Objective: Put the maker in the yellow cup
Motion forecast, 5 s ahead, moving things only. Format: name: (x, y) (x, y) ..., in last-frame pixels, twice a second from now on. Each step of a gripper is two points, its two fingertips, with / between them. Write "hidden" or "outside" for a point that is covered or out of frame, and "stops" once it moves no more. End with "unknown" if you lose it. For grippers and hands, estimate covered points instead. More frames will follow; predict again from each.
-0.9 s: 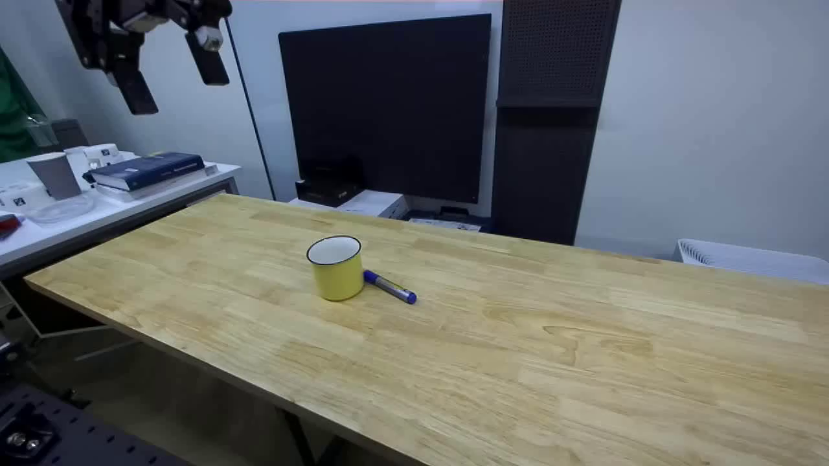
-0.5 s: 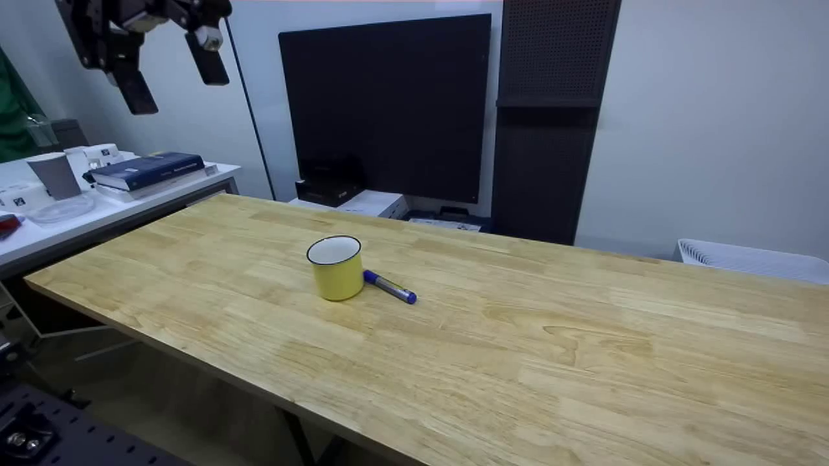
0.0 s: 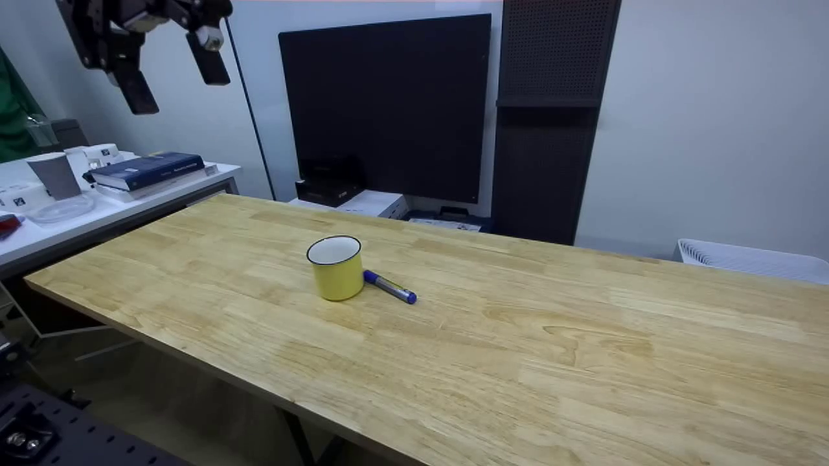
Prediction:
blue-capped marker: (390, 286) (390, 286) (390, 286) (390, 286) (390, 286) (390, 286) (390, 286) (390, 286) (390, 286) (388, 266) (385, 239)
gripper: (219, 79)/(153, 107) (321, 119)/(246, 135) (388, 179)/(320, 189) (391, 188)/(326, 201) (412, 244)/(354, 258) (427, 227)/(373, 247) (427, 263)/(380, 283) (414, 287)/(370, 305) (416, 286)/(383, 303) (411, 284)/(398, 293) (418, 272)/(411, 277)

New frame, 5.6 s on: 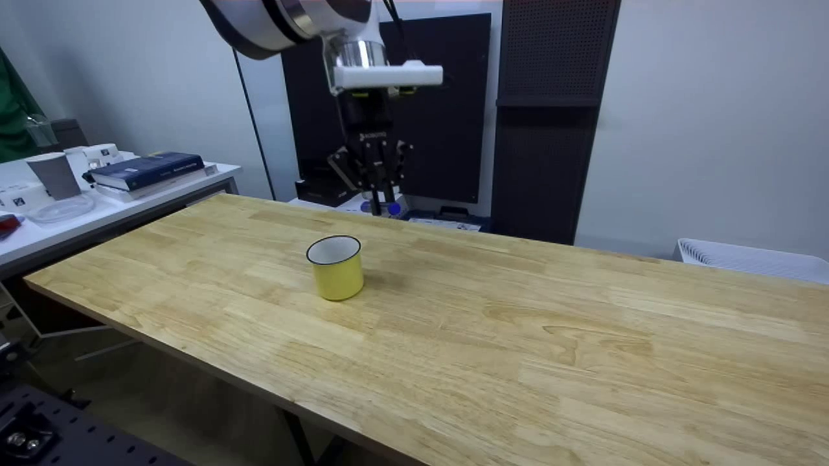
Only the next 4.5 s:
blue-capped marker: (381, 207) (332, 176) (341, 208) (346, 226) (348, 228) (348, 205) (348, 191) (347, 188) (344, 215) (341, 230)
yellow cup: (335, 268) (335, 268) (335, 268) (331, 261) (328, 254) (333, 250) stops
gripper: (392, 212)/(380, 214) (340, 186)/(325, 186) (349, 223)/(334, 223) (358, 256)/(345, 257) (357, 239)/(345, 240) (357, 214)/(345, 216) (357, 190)/(346, 192) (358, 193)/(346, 196) (353, 224)/(341, 226) (347, 241)/(336, 243)

